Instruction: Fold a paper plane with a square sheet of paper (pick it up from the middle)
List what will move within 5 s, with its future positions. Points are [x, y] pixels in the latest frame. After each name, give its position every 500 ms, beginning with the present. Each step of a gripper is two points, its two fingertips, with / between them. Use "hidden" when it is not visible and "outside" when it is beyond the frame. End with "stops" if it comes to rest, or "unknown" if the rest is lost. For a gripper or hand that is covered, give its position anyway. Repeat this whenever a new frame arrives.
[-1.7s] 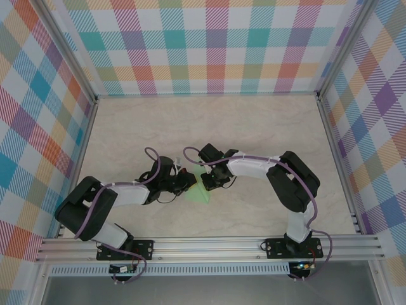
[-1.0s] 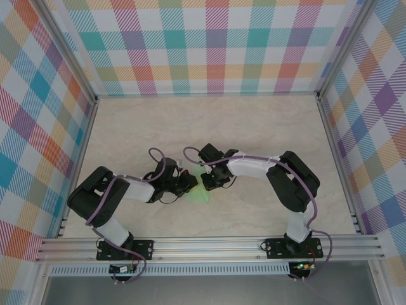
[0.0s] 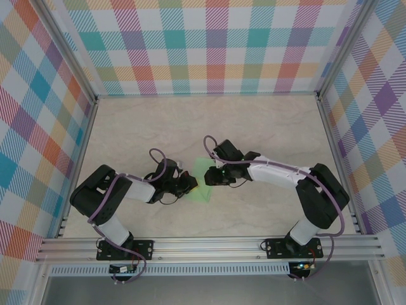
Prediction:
robot's right gripper: [207, 182]/[212, 182] [197, 193]/[199, 193] [198, 193]/[200, 193] [201, 195]/[203, 195] [202, 195]/[204, 195] [198, 197]/[200, 197] [199, 199]/[202, 200] [201, 201]/[203, 201] [204, 202]/[206, 202] [198, 194]/[199, 194] [200, 196]/[200, 196]

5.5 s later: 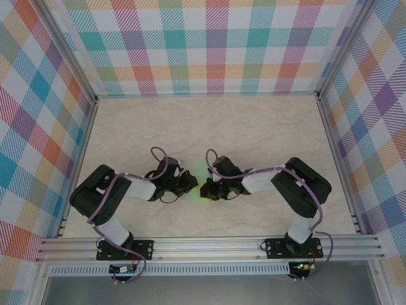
robot's left gripper: [198, 183]/[198, 183] [197, 180]/[197, 180] [196, 179]/[196, 179] [193, 176]/[193, 176] [188, 169]/[188, 169] [199, 177]/[199, 177] [199, 181]/[199, 181] stops
robot's right gripper: [201, 196]/[202, 197] [202, 197]/[203, 197] [202, 197]/[203, 197] [202, 198]/[203, 198] [202, 197]/[203, 198] [202, 197]/[203, 198] [202, 197]/[203, 197] [199, 192]/[201, 192] [199, 191]/[201, 192] [204, 196]/[206, 197] [207, 200]/[210, 201]

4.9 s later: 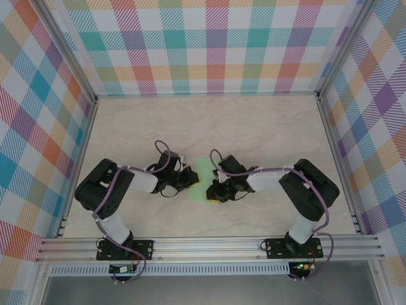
robot's left gripper: [200, 181]/[200, 181] [200, 181]/[200, 181] [199, 181]/[199, 181] [199, 180]/[199, 180] [193, 177]/[193, 177] [191, 170]/[191, 170] [202, 187]/[202, 187] [199, 188]/[199, 188] [197, 176]/[197, 176] [199, 180]/[199, 180] [199, 180]/[199, 180]

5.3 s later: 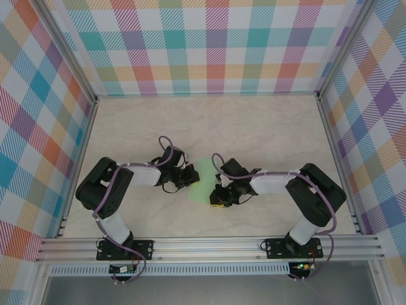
light green folded paper: [204, 180] [204, 180] [204, 180] [204, 180] [204, 180] [204, 180] [203, 180] [203, 180] [203, 179] [204, 177] [219, 166]
robot's left gripper: [199, 180]/[199, 180] [199, 178]/[200, 178] [199, 178]/[199, 178] [199, 181]/[199, 181] [200, 181]/[200, 181] [200, 181]/[200, 181] [197, 181]/[197, 181] [197, 181]/[197, 181] [197, 178]/[197, 178] [182, 174]/[185, 172] [167, 179]/[173, 175]
robot's right gripper: [210, 204]/[213, 205] [212, 190]/[220, 193] [208, 185]/[215, 188] [208, 185]/[215, 188] [210, 183]/[217, 187] [209, 184]/[215, 188] [209, 182]/[217, 186] [206, 182]/[212, 185] [203, 182]/[208, 185] [207, 182]/[208, 182] [224, 159]/[224, 159]

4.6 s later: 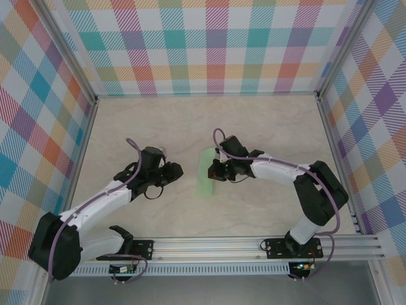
light green folded paper: [206, 172] [222, 164] [228, 167] [236, 164] [233, 168] [220, 177] stops
robot's left gripper: [177, 173]/[181, 171] [167, 179]/[172, 175] [167, 183]/[173, 178] [167, 184]/[174, 180] [151, 186]/[159, 181] [145, 187]/[153, 182] [169, 182]/[176, 178] [210, 160]/[212, 159] [208, 165]/[210, 164] stops
robot's right gripper: [209, 176]/[209, 176] [225, 157]/[226, 158] [231, 164]/[231, 165] [233, 164]/[234, 164] [230, 166]/[231, 166] [208, 180]/[214, 179] [217, 176]/[223, 177] [226, 184]/[232, 187] [226, 188]/[234, 192] [226, 192]/[234, 196] [222, 192]/[230, 195]

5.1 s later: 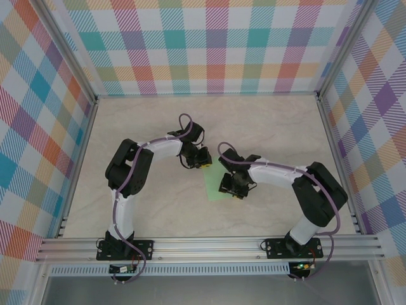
robot's left gripper: [207, 165]/[209, 164] [207, 165]/[210, 164] [207, 165]/[210, 164] [207, 165]/[210, 164] [207, 165]/[210, 164] [207, 165]/[209, 164] [207, 165]/[210, 164] [206, 167]/[209, 165] [201, 170]/[204, 169] [203, 174]/[206, 172] [205, 176]/[206, 176]
robot's right gripper: [223, 191]/[233, 195] [225, 191]/[234, 194] [224, 192]/[233, 195] [214, 185]/[224, 189] [210, 181]/[221, 185] [207, 181]/[219, 185] [212, 182]/[221, 186] [219, 183]/[222, 185] [214, 181]/[216, 182] [211, 183]/[214, 185] [216, 181]/[220, 183]

